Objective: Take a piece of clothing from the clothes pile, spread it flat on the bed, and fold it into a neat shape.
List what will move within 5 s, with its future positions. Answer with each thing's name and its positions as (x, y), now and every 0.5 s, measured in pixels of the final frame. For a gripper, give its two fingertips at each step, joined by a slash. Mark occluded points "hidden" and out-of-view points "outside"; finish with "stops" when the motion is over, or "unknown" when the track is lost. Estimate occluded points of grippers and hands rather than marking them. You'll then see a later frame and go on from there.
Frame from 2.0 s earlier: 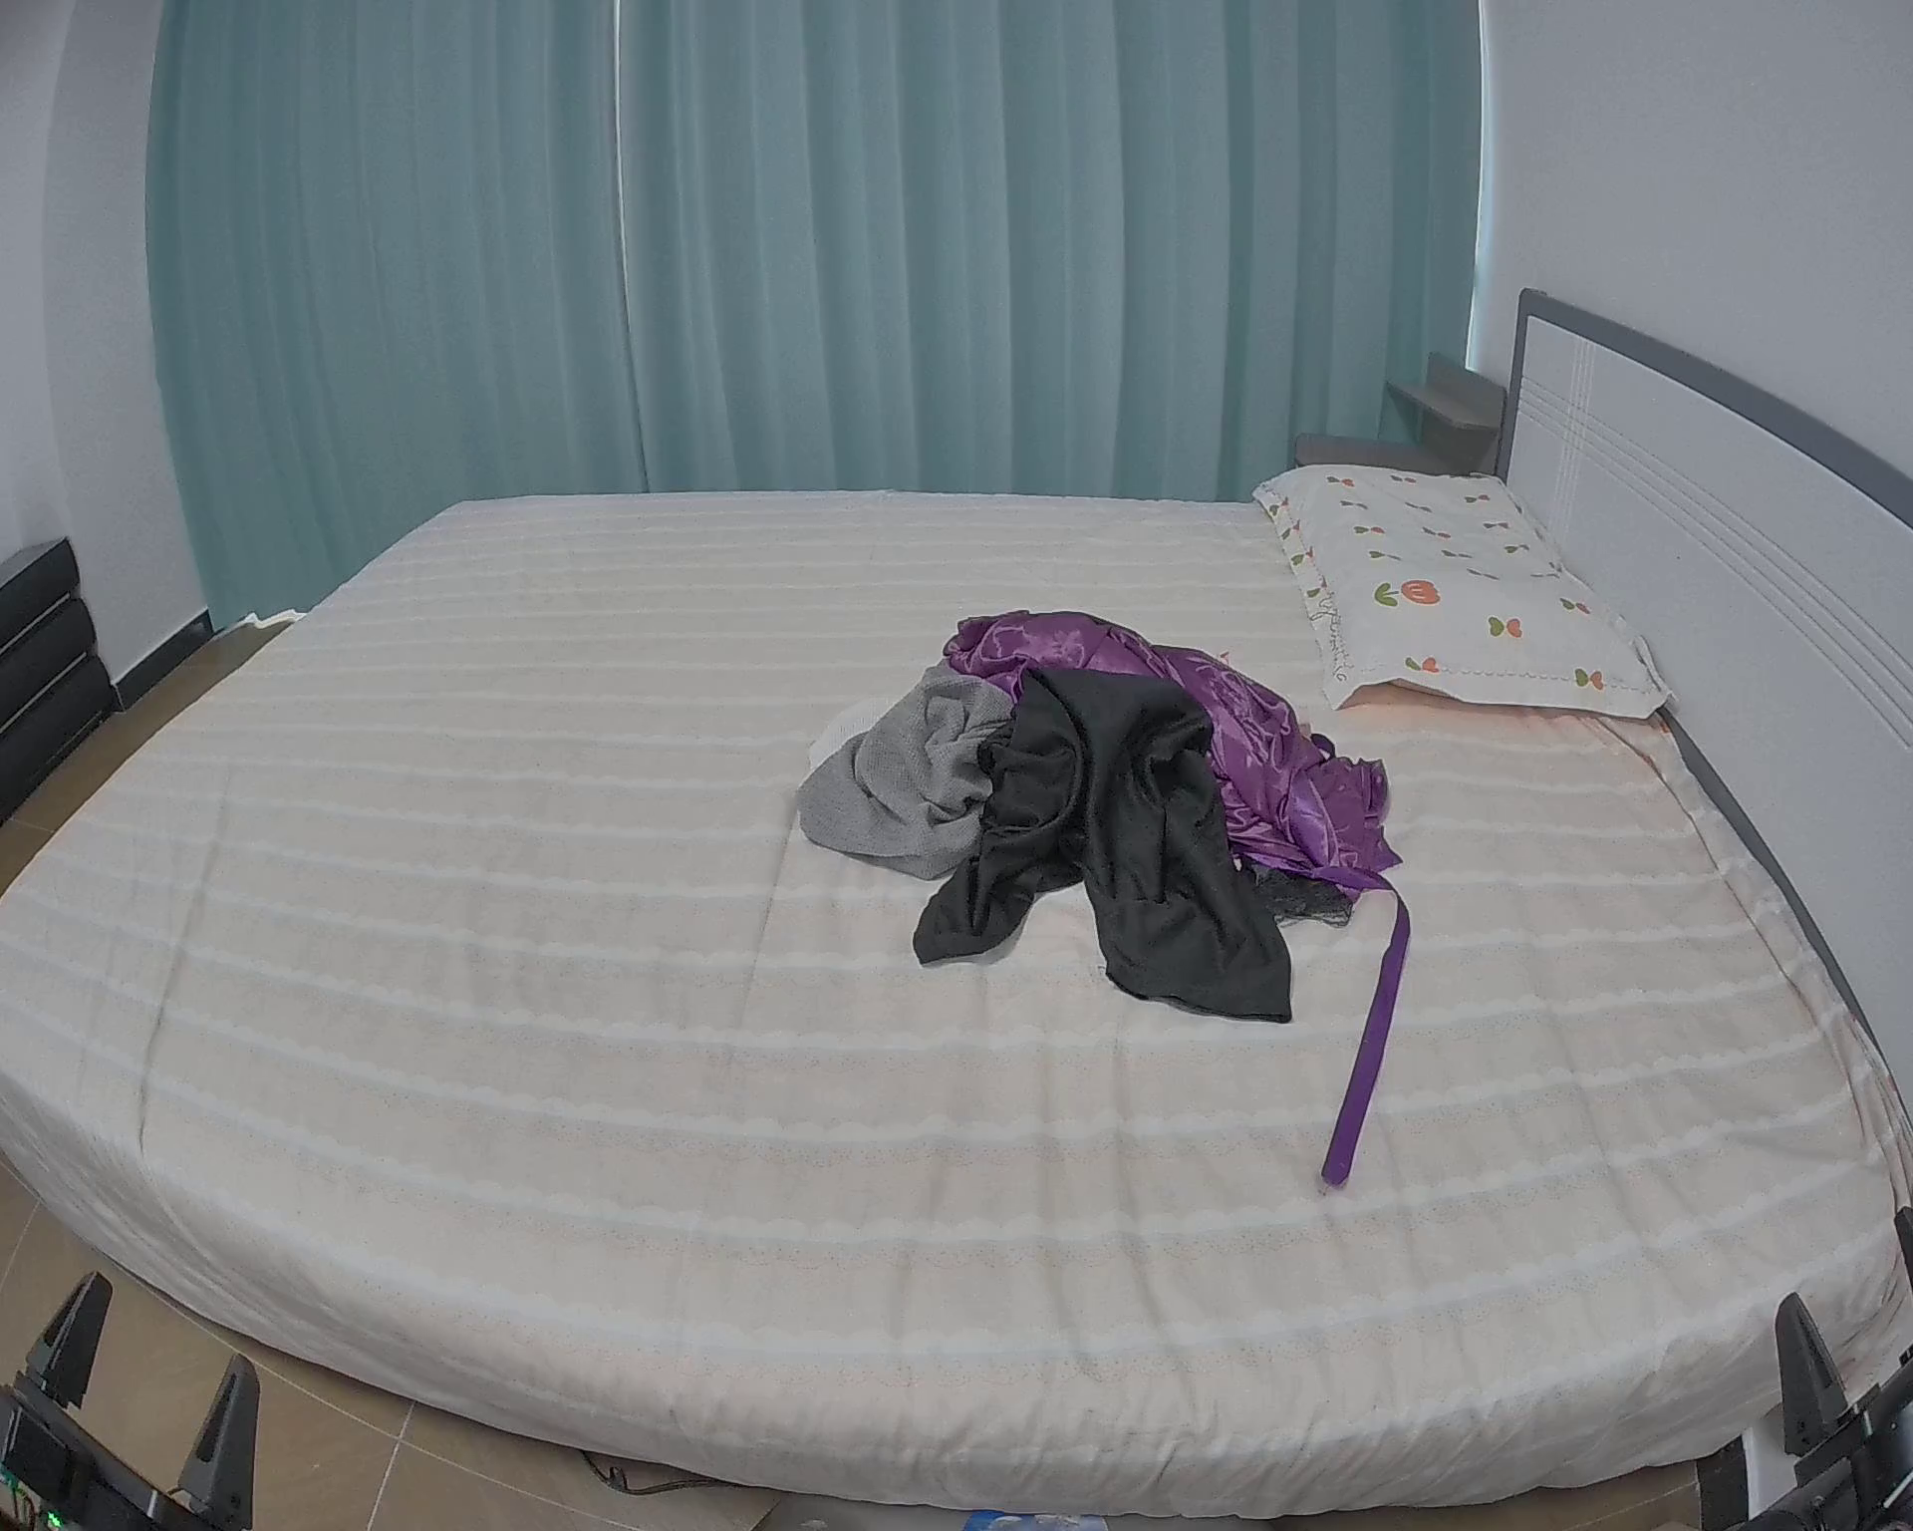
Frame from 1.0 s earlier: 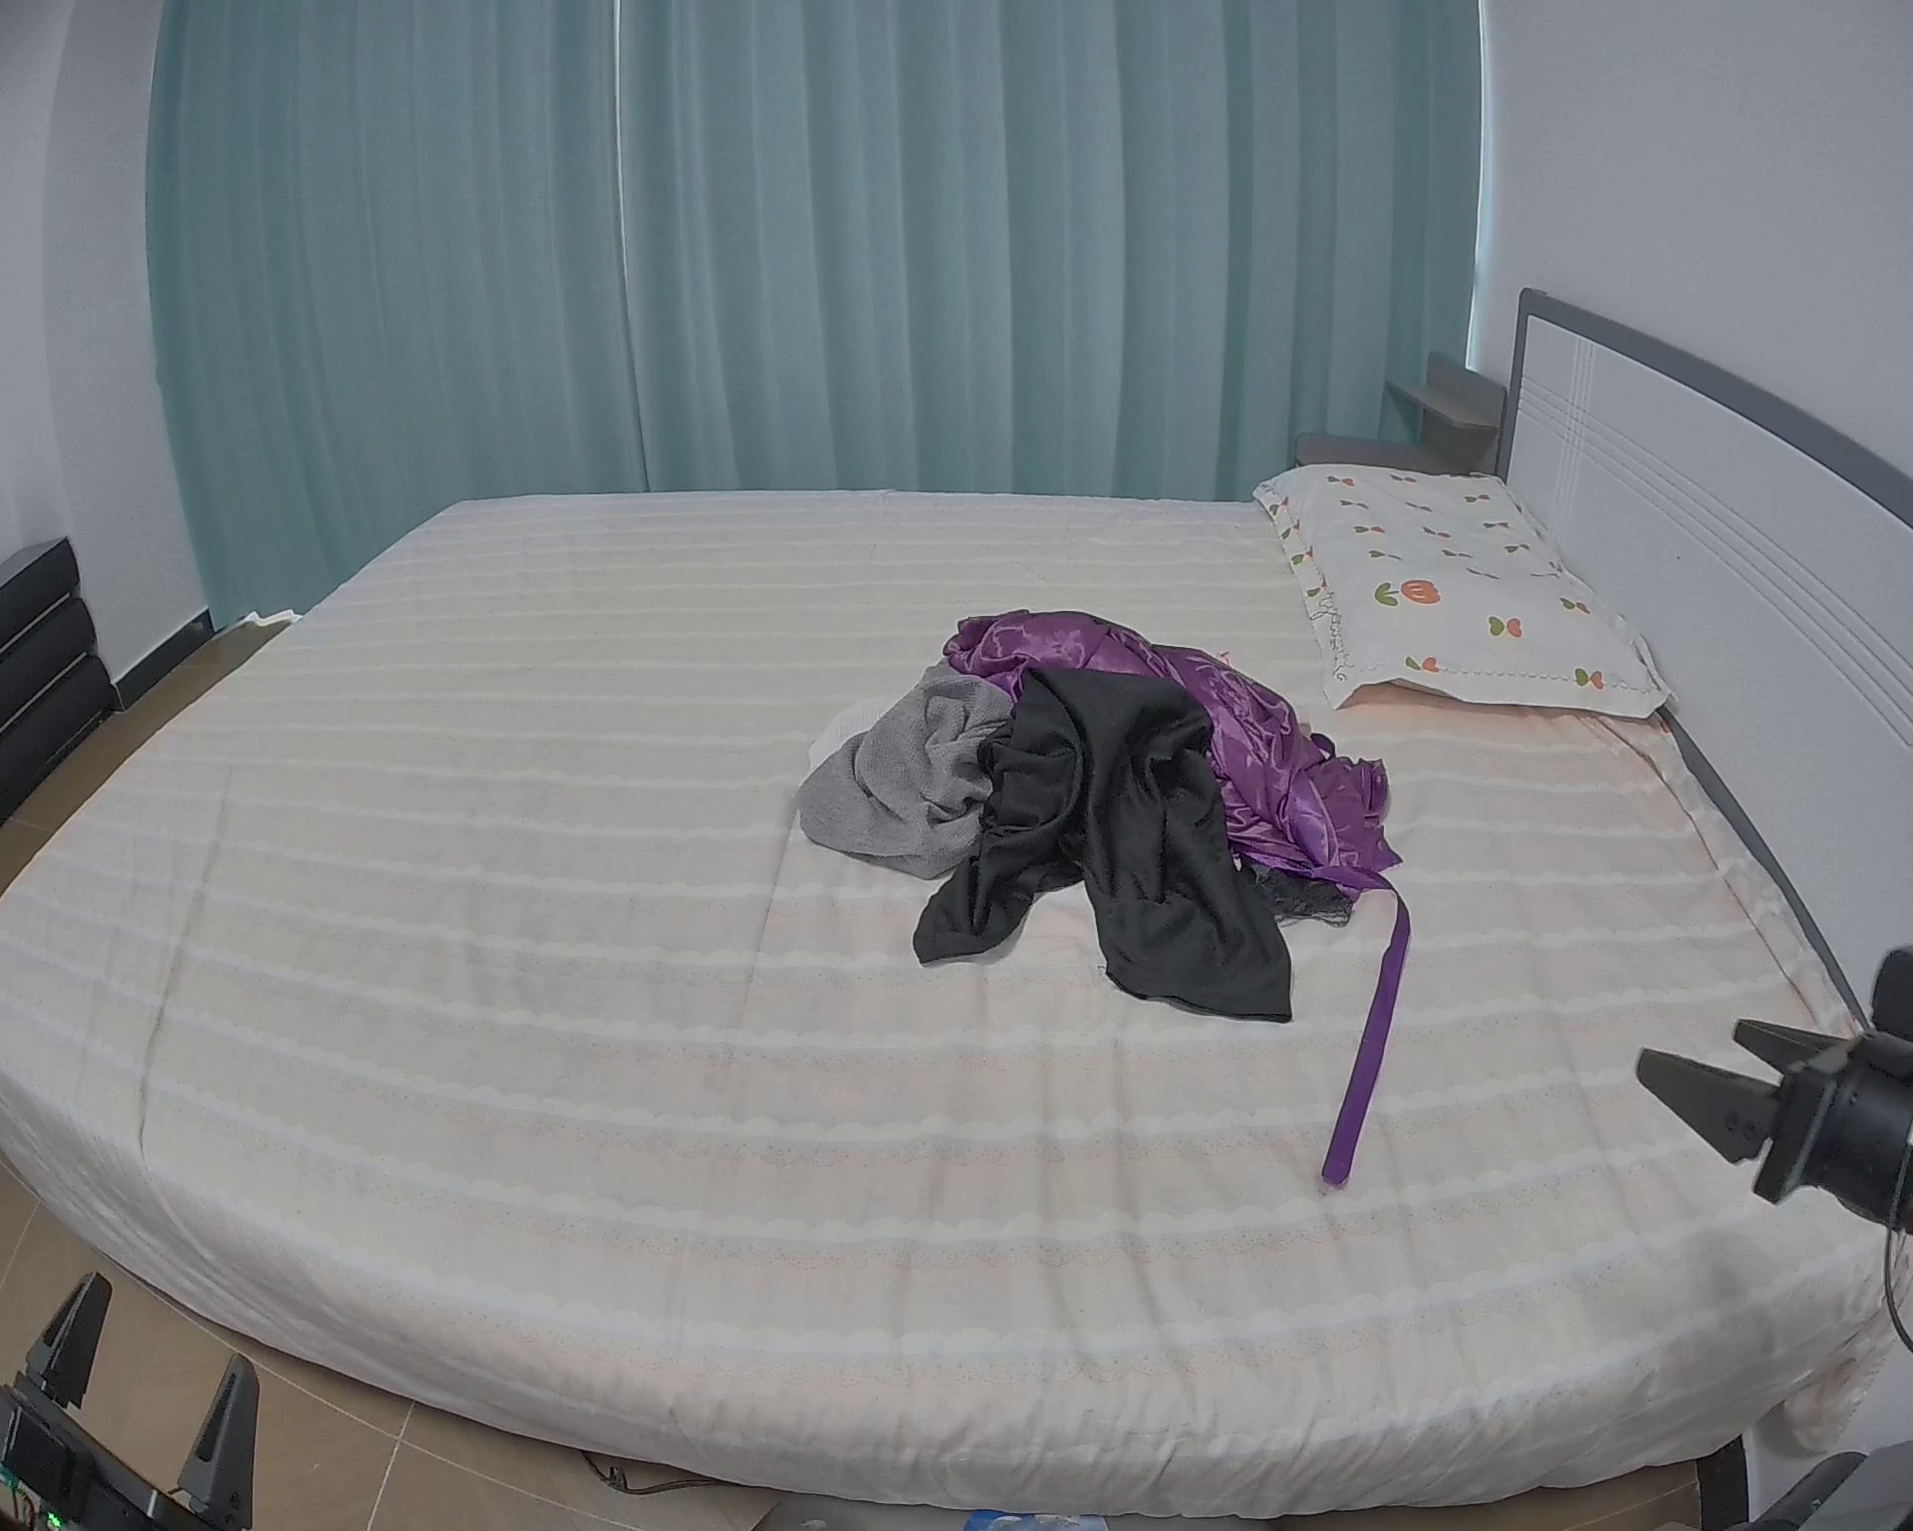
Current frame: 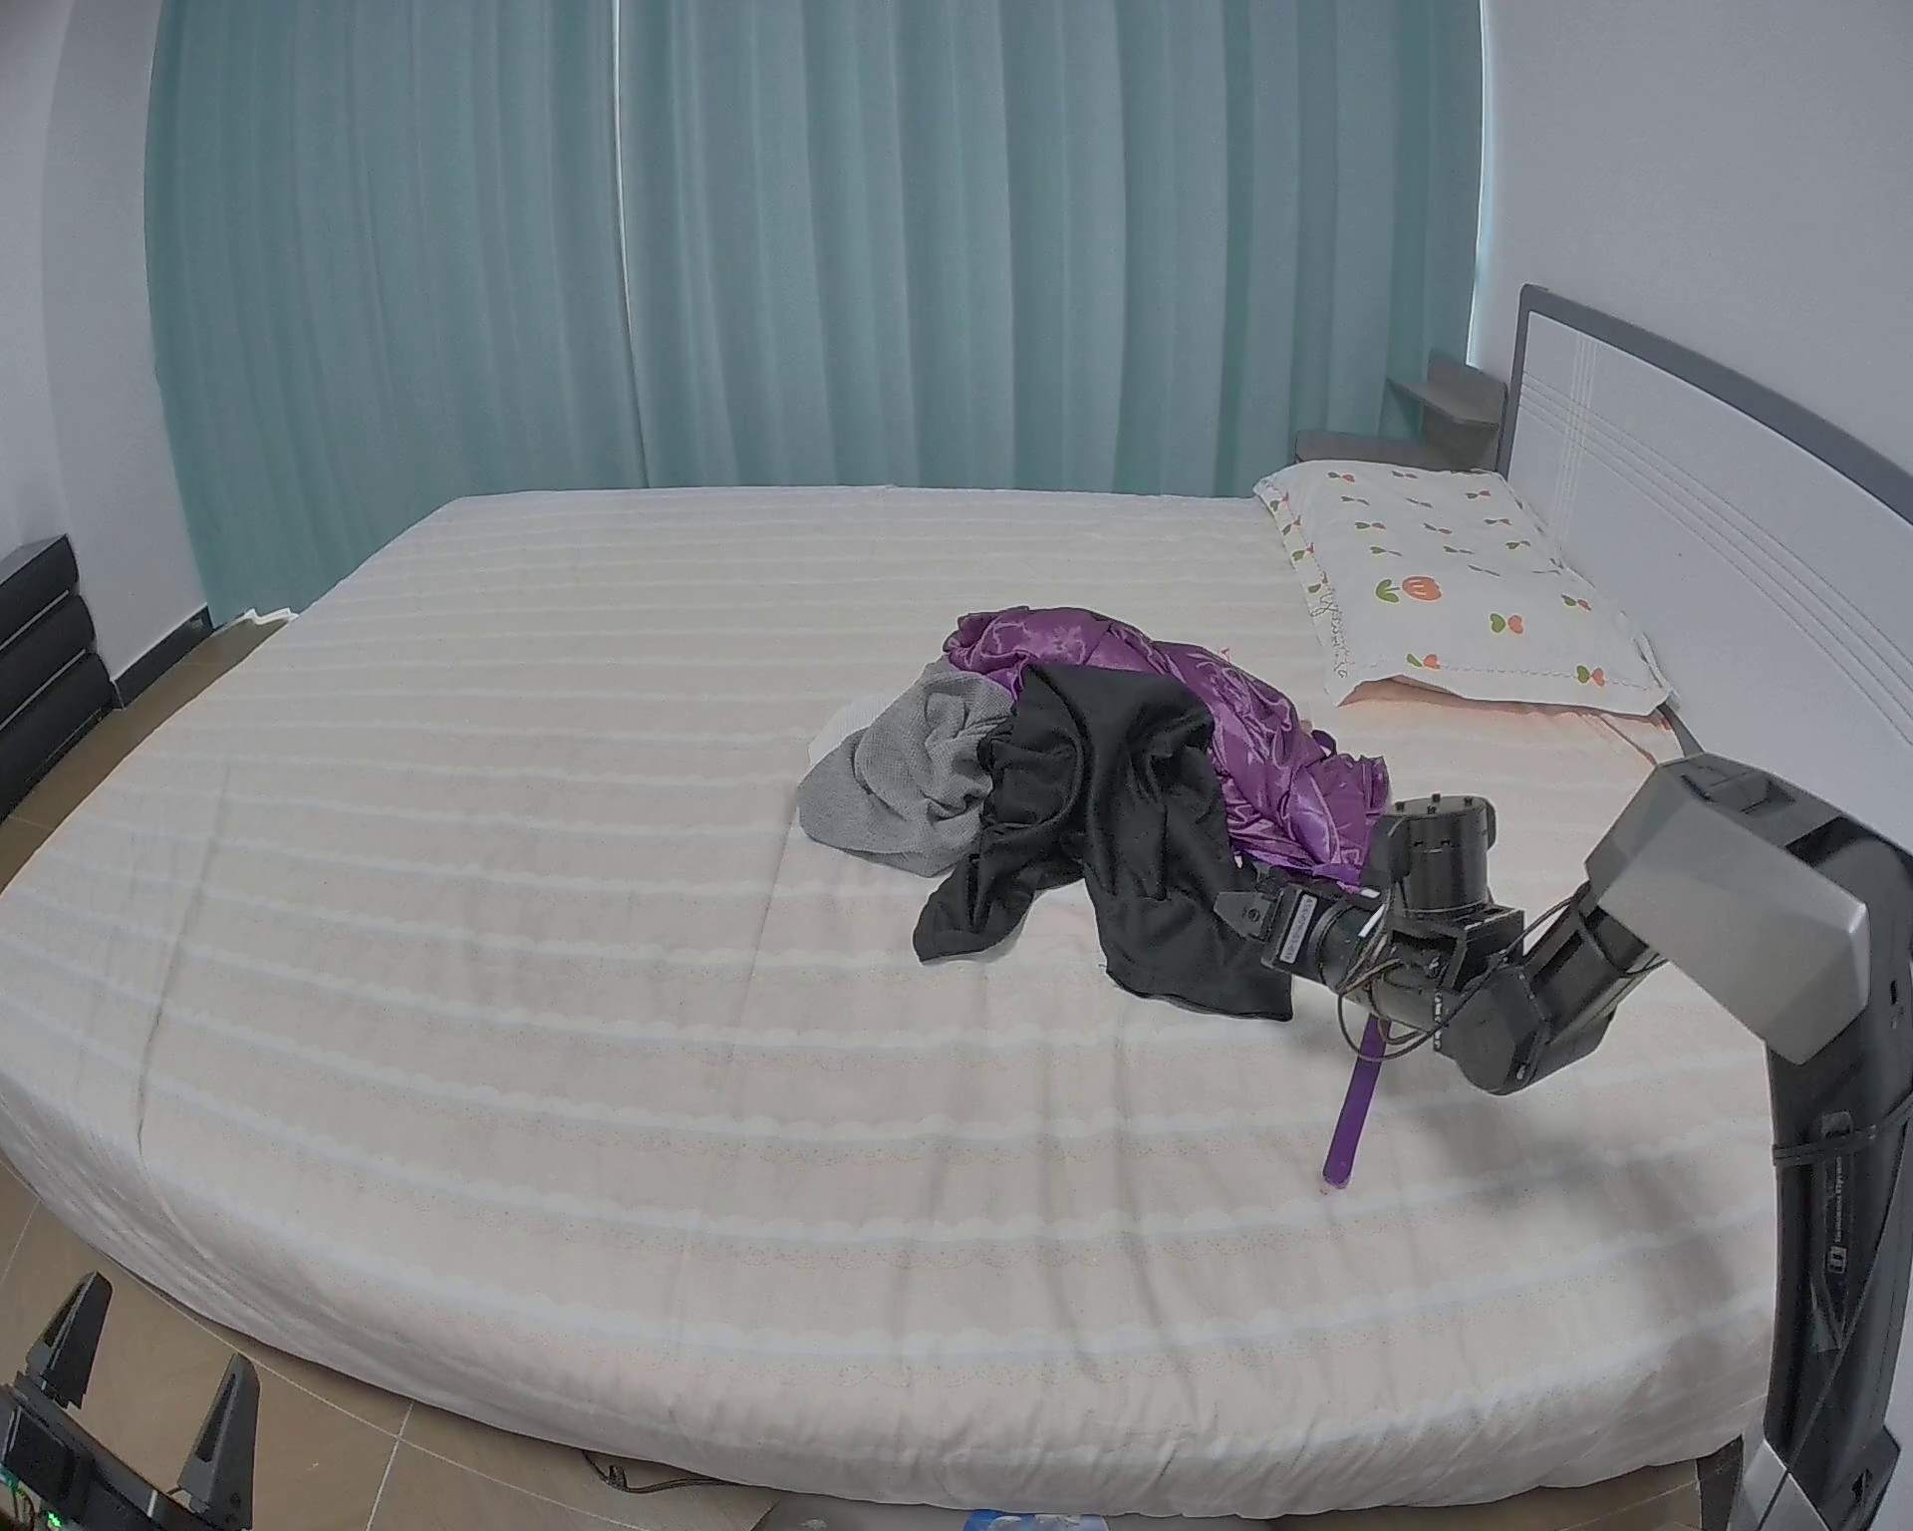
black sleeveless shirt: (1109, 837) (1109, 837) (1109, 837) (1109, 835) (1116, 841) (1135, 864) (1146, 882) (1153, 897) (1160, 912) stops
robot's left gripper: (103, 1278)/(239, 1358) (103, 1278)/(239, 1358) (103, 1278)/(239, 1358) (103, 1278)/(239, 1358) (103, 1278)/(239, 1358) (103, 1278)/(239, 1358) (103, 1278)/(240, 1358) (65, 1243)/(201, 1331) (134, 1131)/(262, 1238) (402, 1088)/(538, 1167) (644, 1096)/(783, 1162)
robot's right gripper: (1227, 906)/(1332, 944) (1190, 954)/(1293, 987) (1173, 950)/(1278, 982) (1215, 968)/(1222, 970) (1229, 958)/(1237, 961) (1273, 932)/(1279, 937) (1304, 872)/(1310, 878) (1335, 765)/(1339, 772) (1347, 756)/(1351, 762) (1338, 774)/(1343, 780) (1335, 775)/(1340, 781)

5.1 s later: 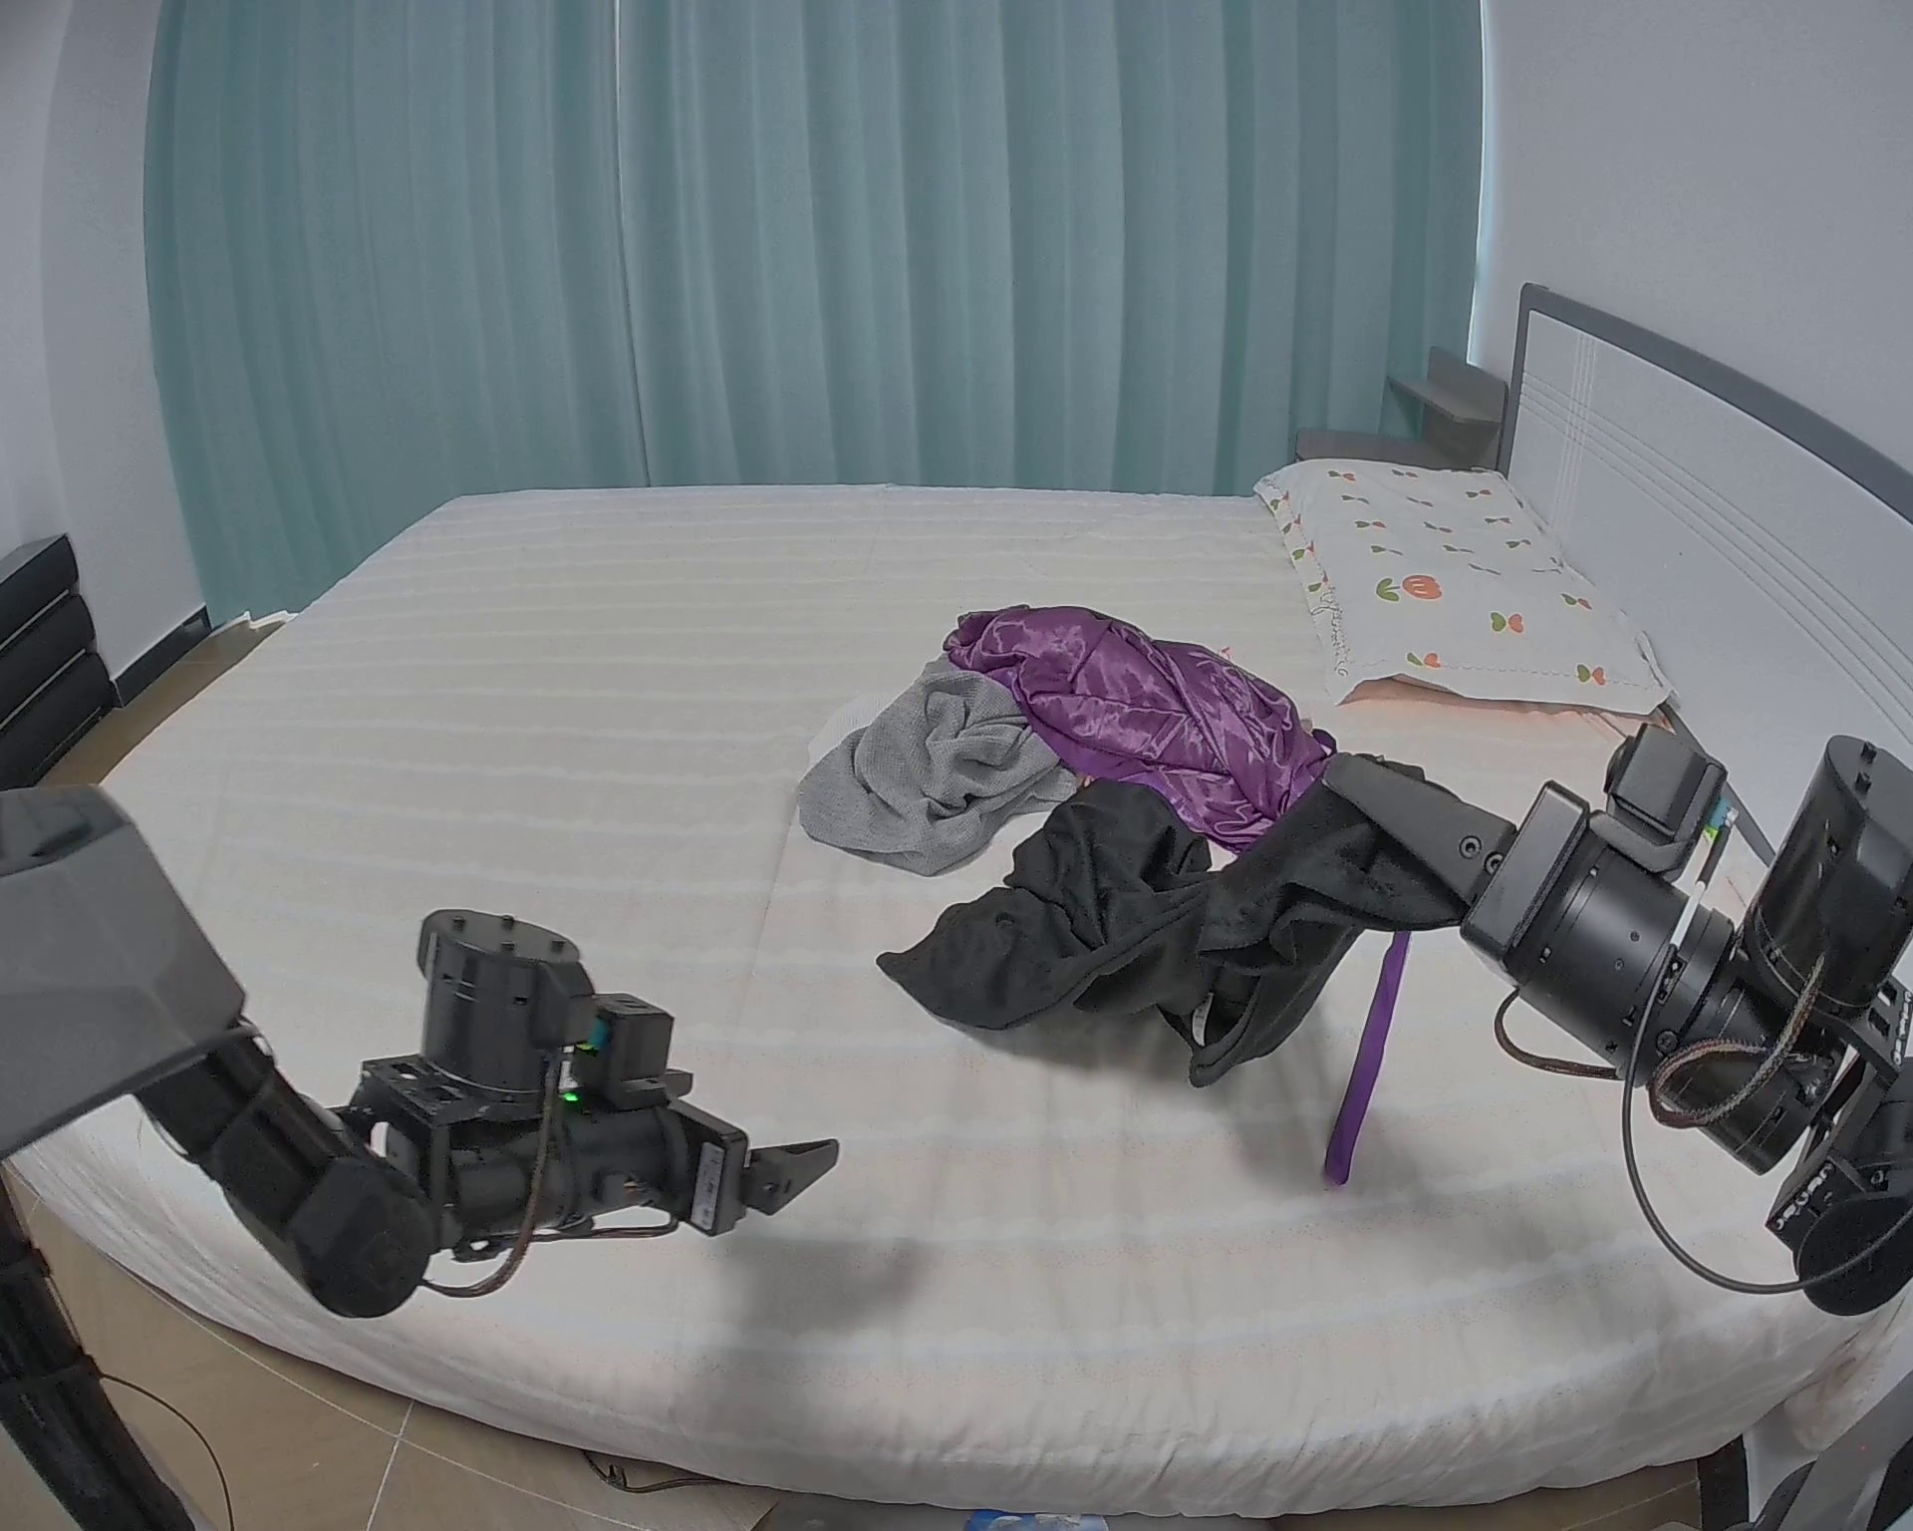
black sleeveless shirt: (1160, 921) (1178, 915) (1200, 919) (1212, 940) (1179, 940) (1111, 958) (1055, 1026) (1046, 1053) (1046, 1044) (1048, 1025) (1049, 1023)
robot's left gripper: (685, 1079)/(825, 1143) (842, 1023)/(981, 1075) (901, 970)/(1037, 1011) (966, 990)/(978, 993) (843, 927)/(851, 927) (635, 742)/(644, 739) (662, 909)/(670, 904) (660, 1002)/(668, 997) (656, 1031)/(664, 1027) stops
robot's right gripper: (1339, 773)/(1344, 779) (1357, 758)/(1361, 763) (1390, 729)/(1393, 735) (1419, 731)/(1422, 737) (1402, 746)/(1407, 752) (1405, 555)/(1410, 562) (1379, 829)/(1385, 835) (1371, 916)/(1377, 921) (1382, 932)/(1387, 937) stops

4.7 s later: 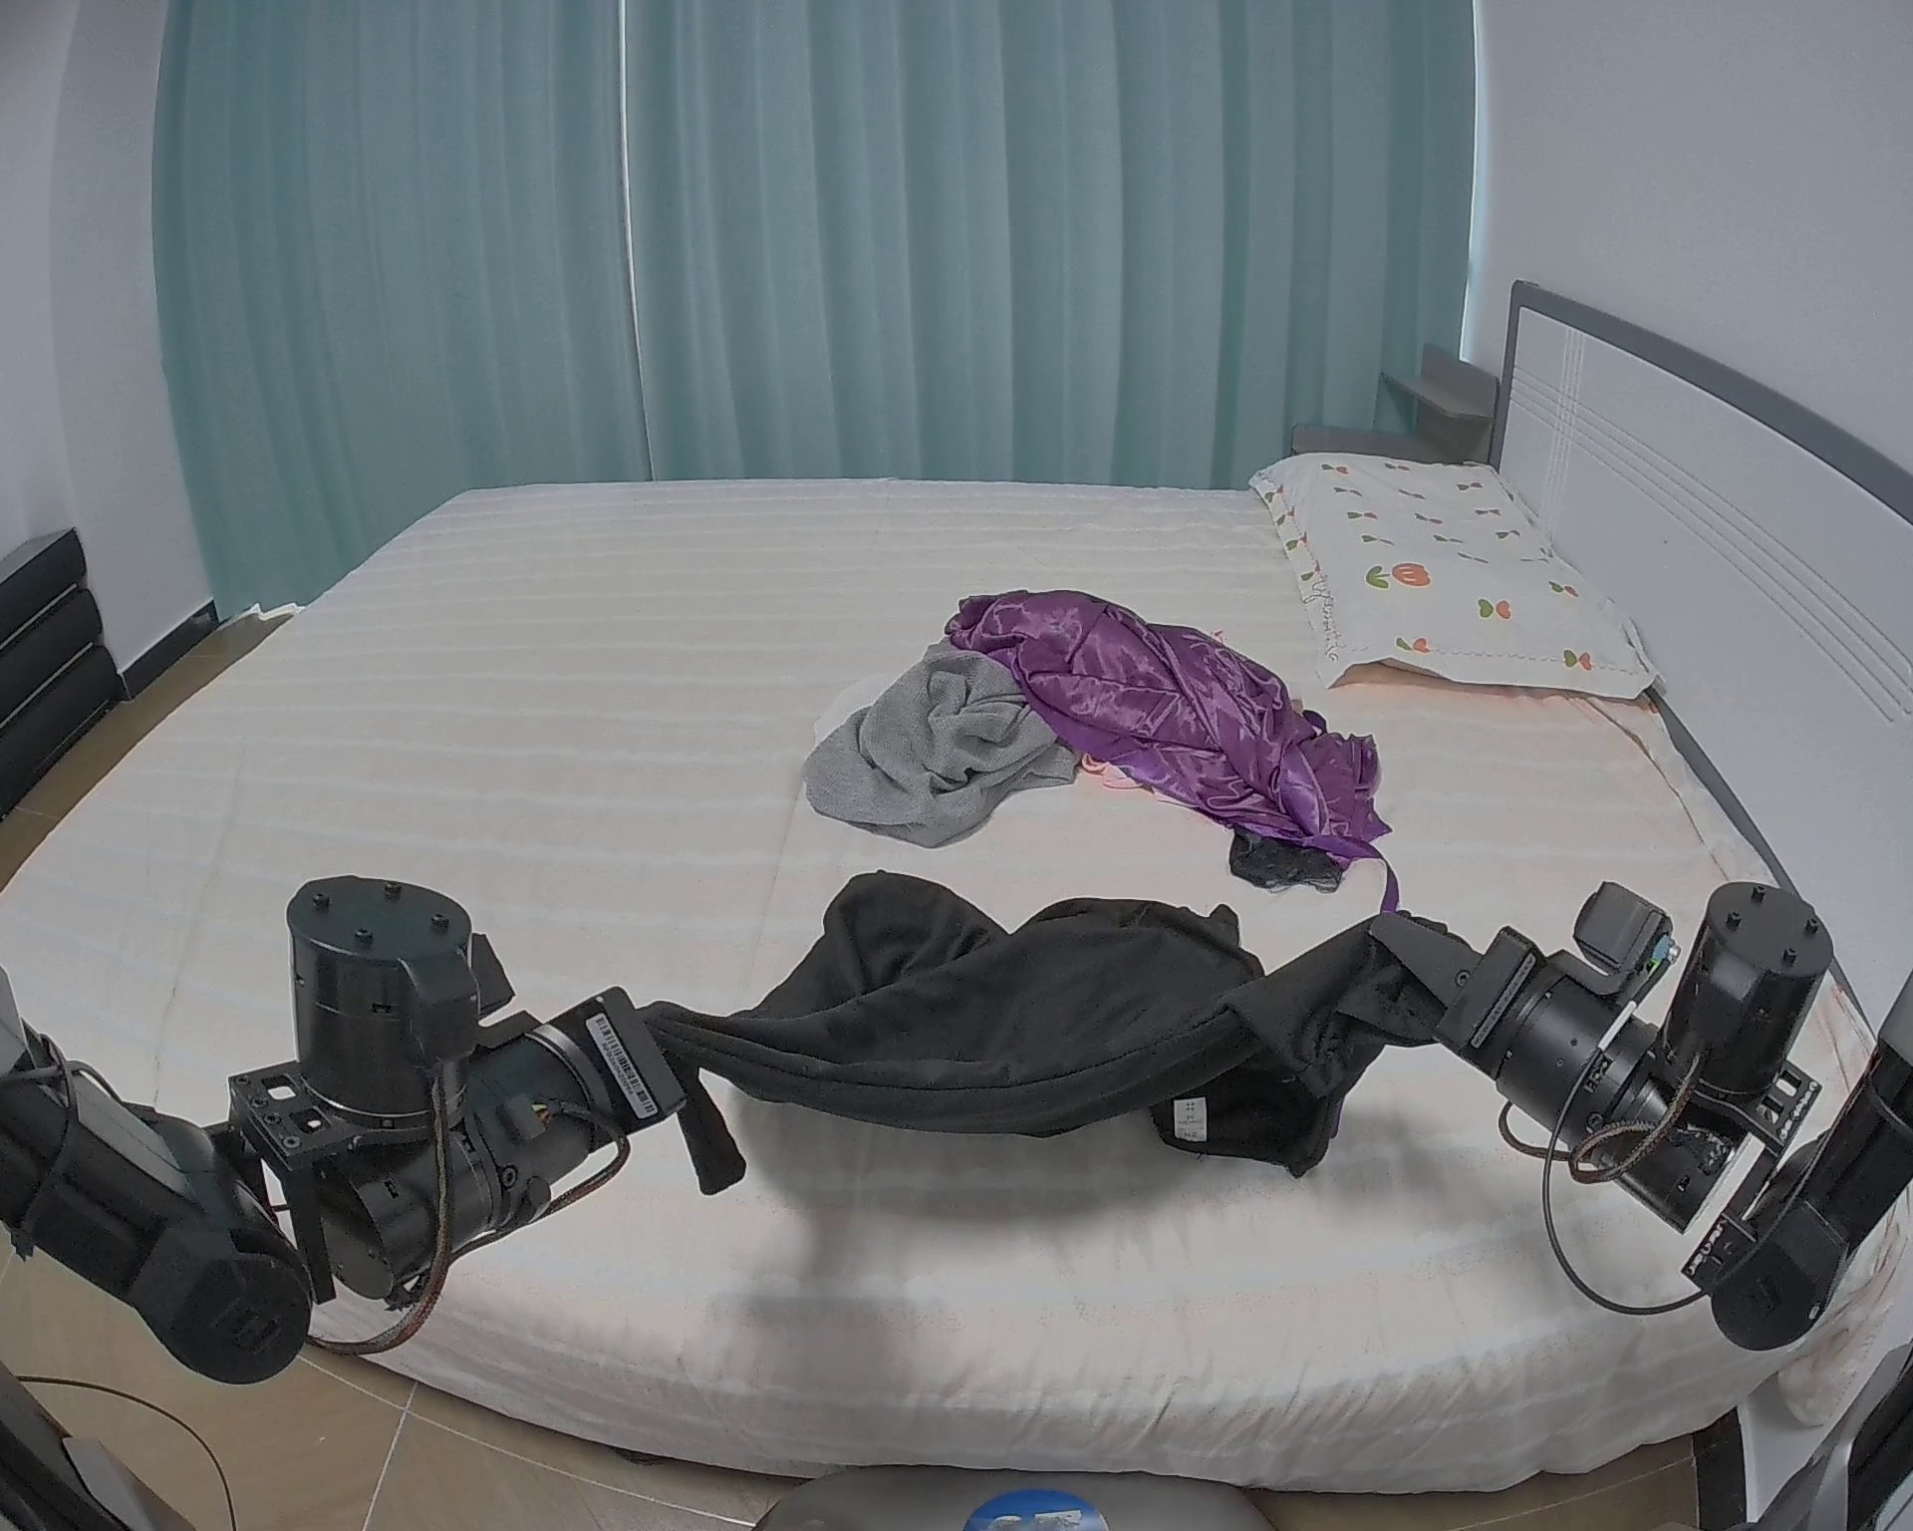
black sleeveless shirt: (1049, 1023) (1049, 1023) (1075, 1036) (1097, 1048) (1108, 1057) (1112, 1060) (1112, 1065) (1105, 1053) (1097, 1041) (1090, 1023) (1084, 982)
robot's left gripper: (659, 1025)/(667, 1021) (662, 1020)/(670, 1015) (660, 1016)/(668, 1011) (658, 1011)/(666, 1006) (653, 1004)/(661, 999) (650, 1002)/(658, 998) (647, 998)/(655, 994) (629, 1017)/(637, 1012) (607, 1023)/(614, 1018) (519, 969)/(526, 964) (469, 781)/(477, 774)
robot's right gripper: (1383, 928)/(1389, 932) (1382, 927)/(1388, 932) (1384, 922)/(1389, 927) (1389, 912)/(1395, 917) (1392, 908)/(1397, 913) (1396, 895)/(1400, 900) (1388, 903)/(1394, 908) (1408, 954)/(1413, 958) (1456, 936)/(1460, 941) (1555, 835)/(1556, 840) (1616, 505)/(1618, 515)

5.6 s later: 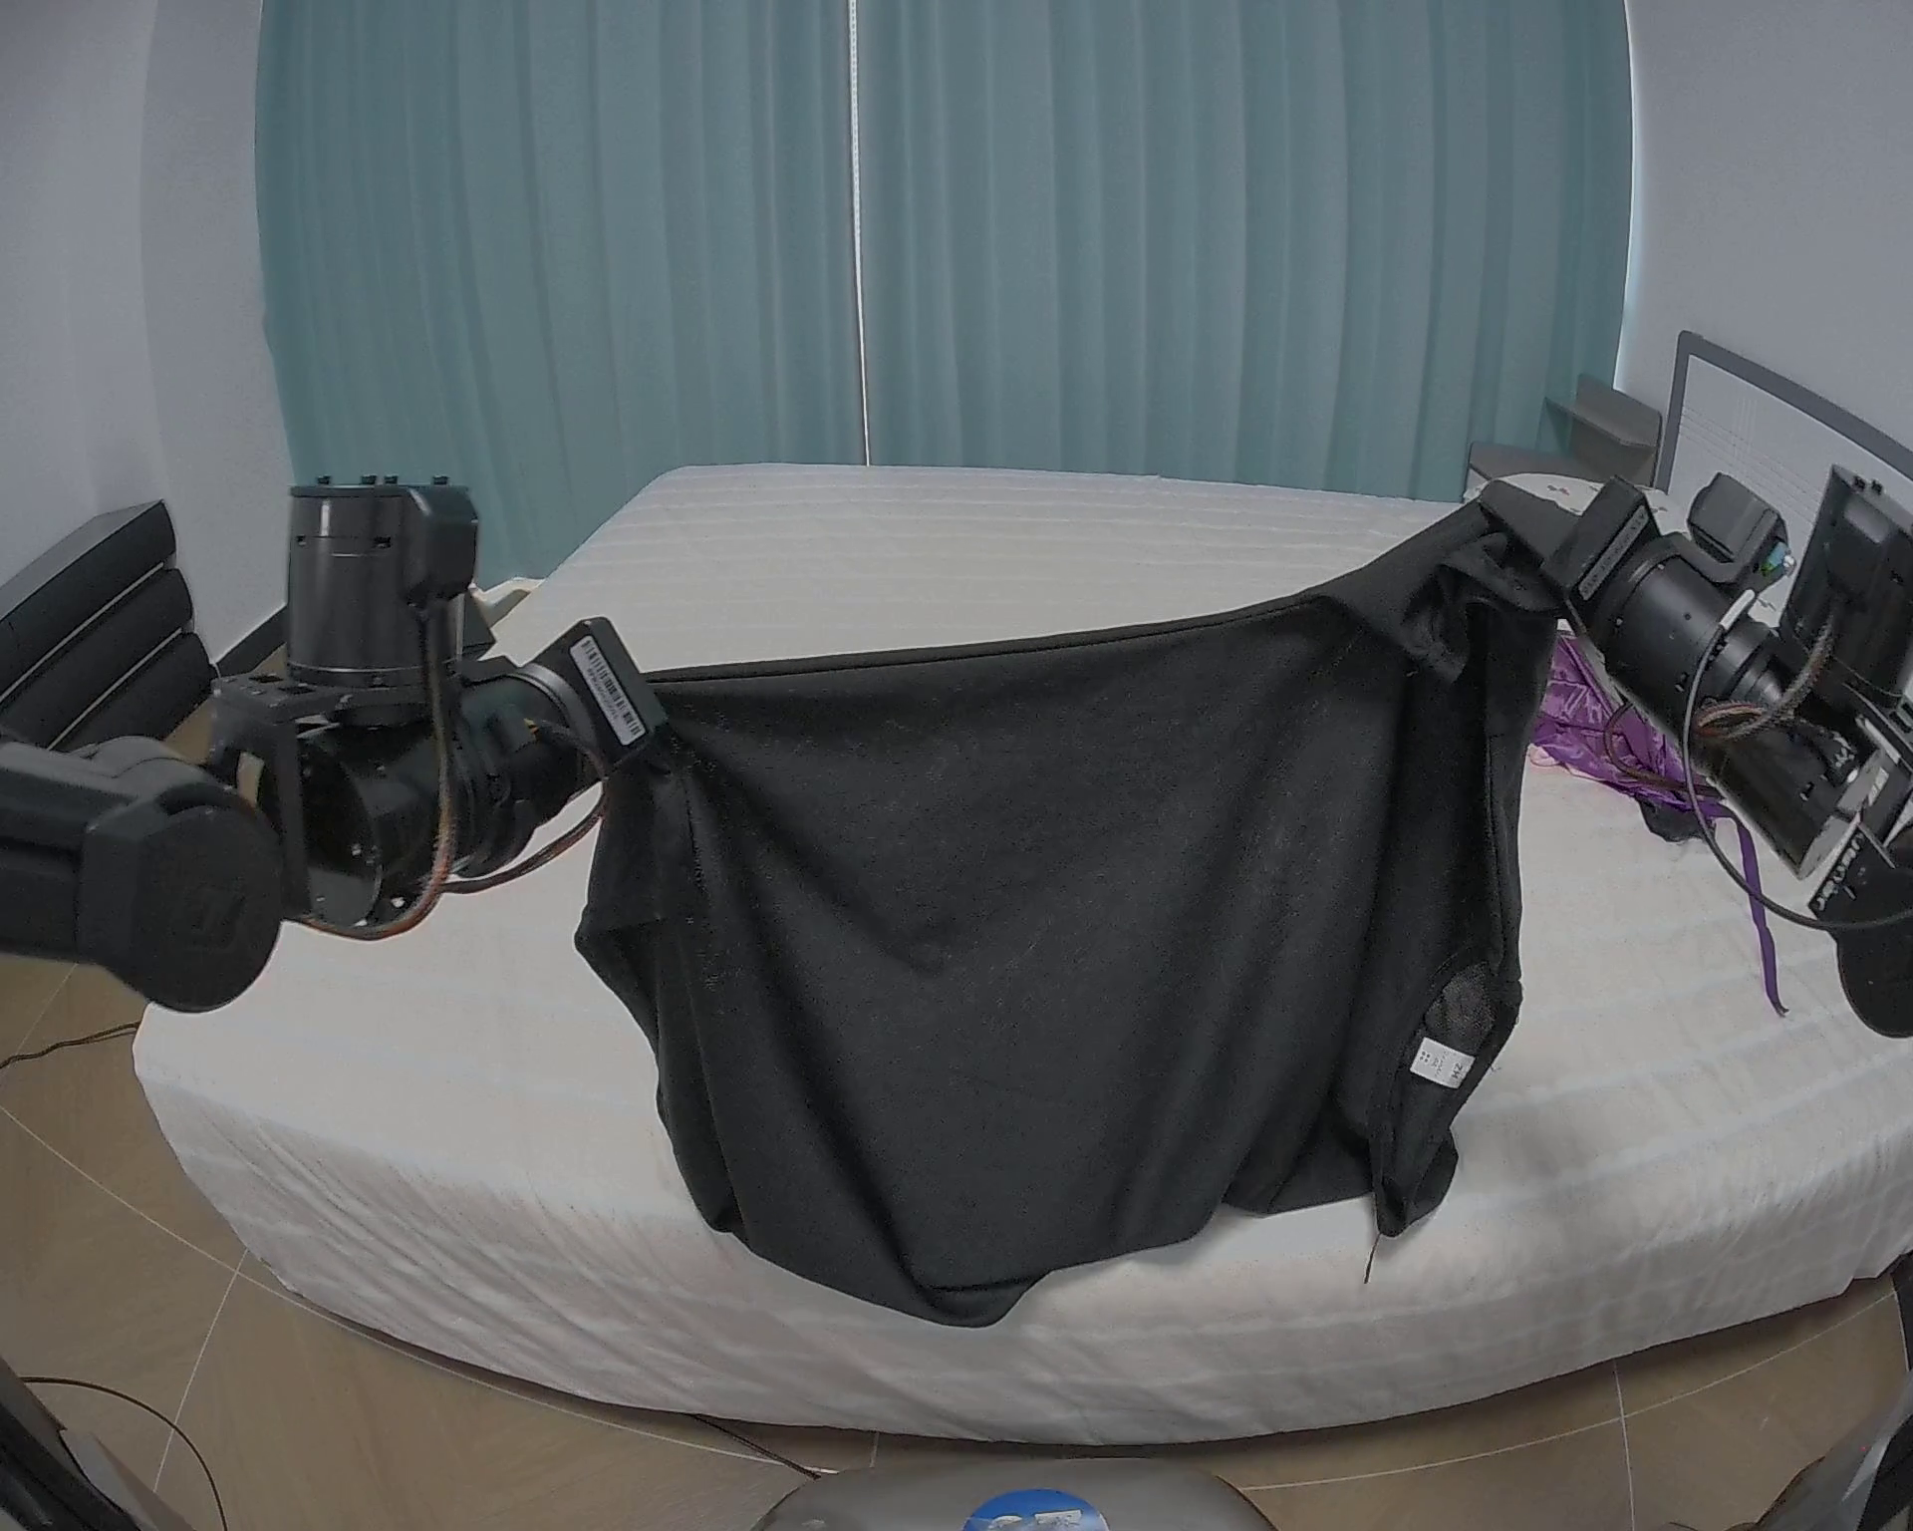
black sleeveless shirt: (1076, 933) (1082, 1008) (1086, 1074) (1087, 1109) (1086, 1114) (1084, 1119) (1077, 1120) (1074, 1131) stops
robot's left gripper: (621, 709)/(629, 702) (711, 747)/(718, 742) (768, 818)/(775, 814) (785, 884)/(792, 880) (739, 935)/(846, 869) (695, 918)/(798, 845) (663, 890)/(758, 802) (639, 927)/(731, 838) (630, 953)/(722, 864) (598, 1030)/(691, 940) (542, 1126)/(634, 1031)
robot's right gripper: (1496, 502)/(1501, 510) (1434, 593)/(1440, 600) (1385, 711)/(1391, 717) (1353, 795)/(1360, 800) (1297, 803)/(1378, 869) (1333, 798)/(1411, 869) (1361, 788)/(1434, 864) (1372, 802)/(1442, 883) (1370, 812)/(1438, 894) (1382, 864)/(1443, 952) (1432, 980)/(1495, 1066)

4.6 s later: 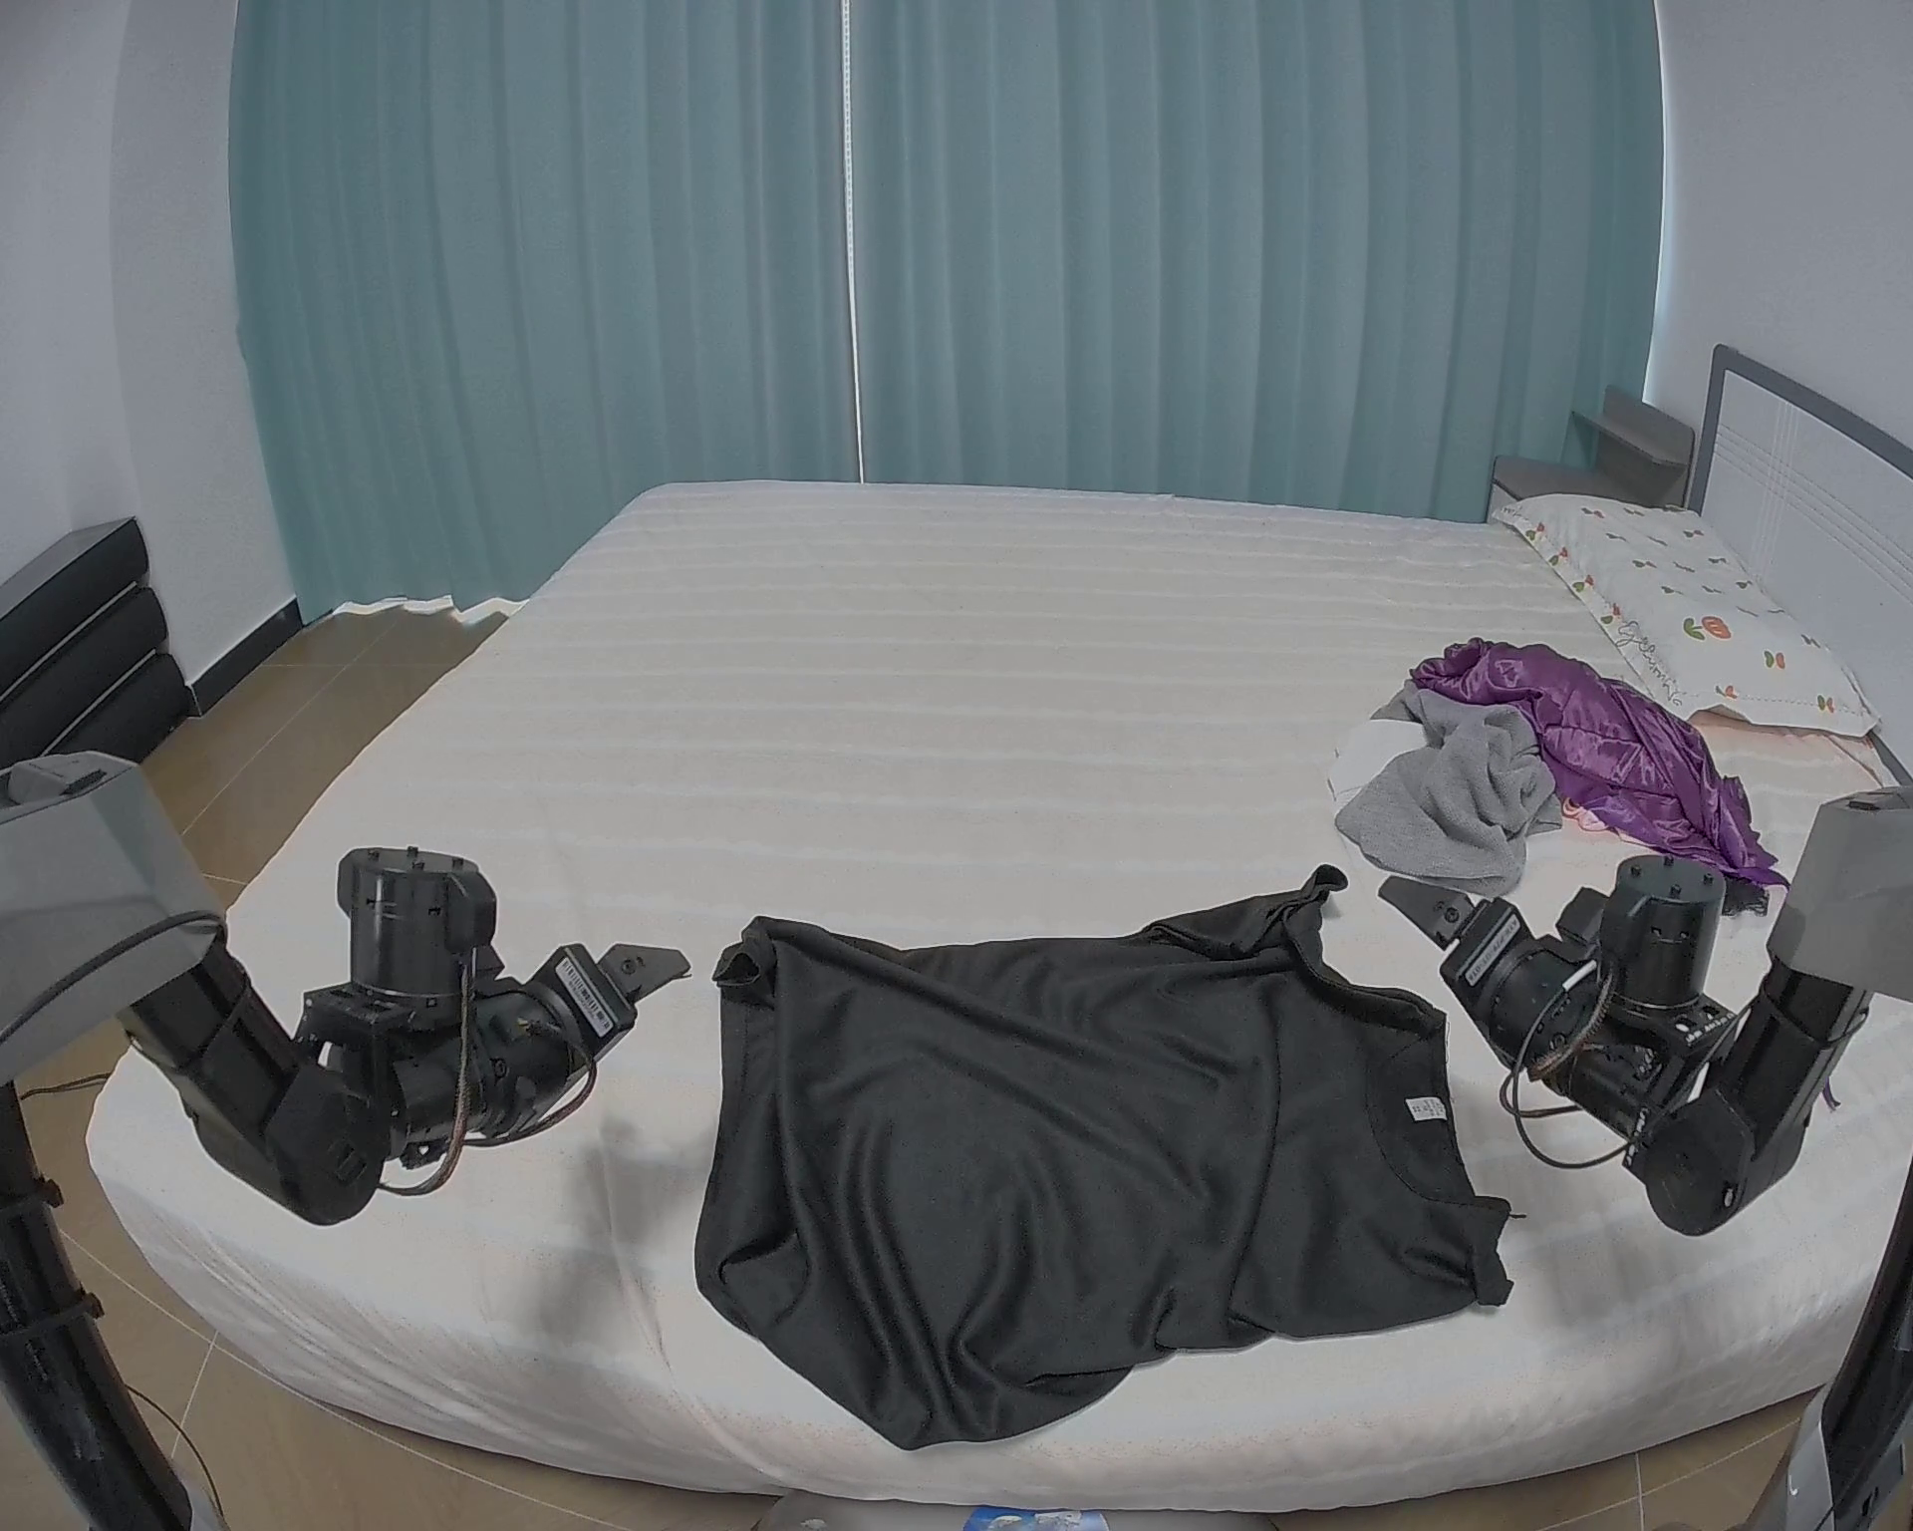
black sleeveless shirt: (1076, 1145) (1076, 1145) (1076, 1122) (1075, 1106) (1070, 1106) (1004, 1112) (980, 1121) (980, 1121) (980, 1121) (985, 1119) (996, 1111)
robot's left gripper: (587, 1051)/(680, 961) (536, 1146)/(627, 1052) (535, 1156)/(623, 1057) (541, 1161)/(630, 1062) (557, 1171)/(646, 1071) (562, 1182)/(655, 1087) (554, 1224)/(662, 1152) (585, 1263)/(699, 1200) (629, 1242)/(707, 1198) (657, 1177)/(664, 1173) (671, 1107)/(679, 1103)
robot's right gripper: (1389, 890)/(1451, 978) (1437, 1003)/(1501, 1088) (1456, 1016)/(1515, 1099) (1447, 1029)/(1507, 1111) (1440, 1036)/(1502, 1117) (1436, 1043)/(1498, 1124) (1429, 1057)/(1493, 1137) (1417, 1073)/(1483, 1151) (1402, 1079)/(1470, 1154) stops

